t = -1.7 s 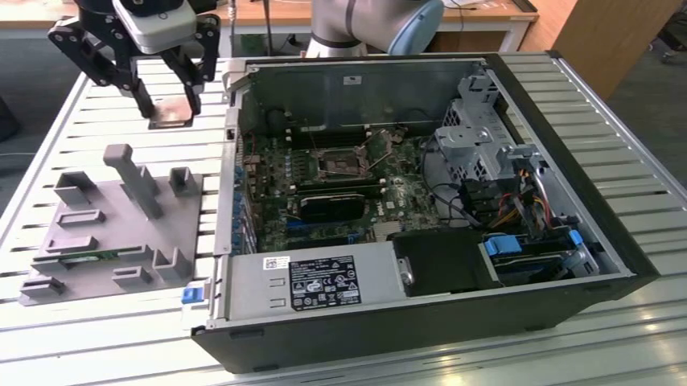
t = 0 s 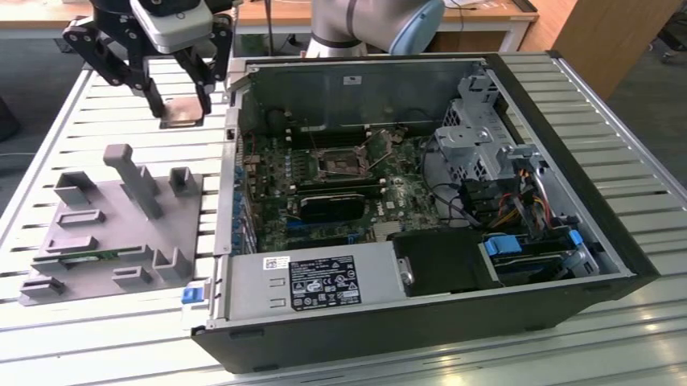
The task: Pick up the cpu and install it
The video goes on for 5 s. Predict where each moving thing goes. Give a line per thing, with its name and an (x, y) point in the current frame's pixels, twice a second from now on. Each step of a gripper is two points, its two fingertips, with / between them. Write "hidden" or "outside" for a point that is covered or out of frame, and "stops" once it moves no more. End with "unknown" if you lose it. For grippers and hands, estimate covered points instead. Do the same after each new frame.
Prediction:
square silver CPU chip: (182, 112) (185, 112) (188, 112) (191, 112) (195, 112) (201, 112) (205, 111) (209, 111) (219, 108) (230, 106) (240, 103)
gripper: (211, 129)/(171, 132) (213, 129)/(174, 132) (216, 129)/(176, 132) (219, 129)/(180, 132) (223, 129)/(184, 132) (227, 128)/(188, 131) (232, 128)/(193, 131) (237, 128)/(198, 131) (245, 124)/(207, 127) (255, 120)/(218, 122) (264, 118)/(227, 121)

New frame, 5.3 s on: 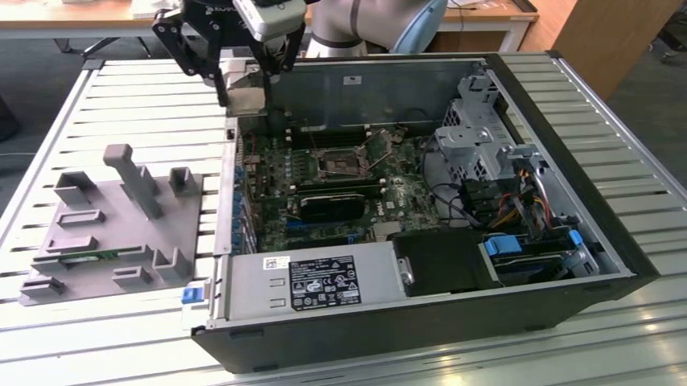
square silver CPU chip: (247, 102) (252, 102) (261, 101) (264, 101) (268, 101) (273, 100) (279, 100) (284, 99) (290, 98) (302, 94) (311, 92)
gripper: (269, 118)/(232, 120) (276, 117)/(239, 120) (282, 117)/(245, 119) (285, 117)/(249, 119) (288, 117)/(252, 119) (292, 117)/(256, 119) (296, 116)/(260, 119) (302, 115)/(267, 118) (311, 110)/(276, 112) (323, 106)/(289, 108) (328, 106)/(294, 108)

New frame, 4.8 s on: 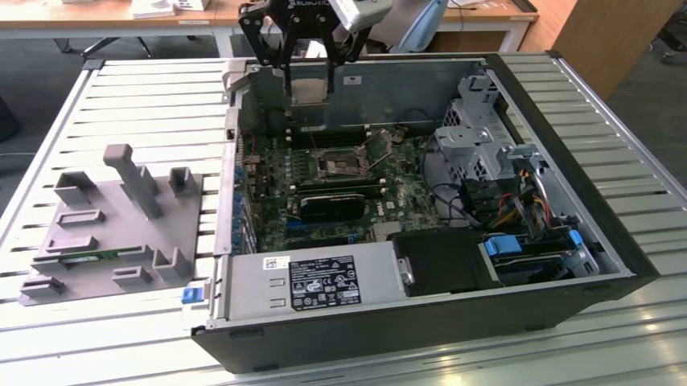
square silver CPU chip: (309, 92) (313, 92) (317, 92) (323, 92) (332, 92) (340, 89) (346, 87) (352, 84) (356, 84) (360, 84) (362, 84)
gripper: (326, 106)/(292, 108) (330, 106)/(296, 108) (334, 106)/(300, 108) (341, 105)/(307, 108) (349, 104)/(316, 106) (355, 101)/(322, 104) (360, 99)/(328, 101) (366, 97)/(334, 99) (370, 96)/(339, 98) stops

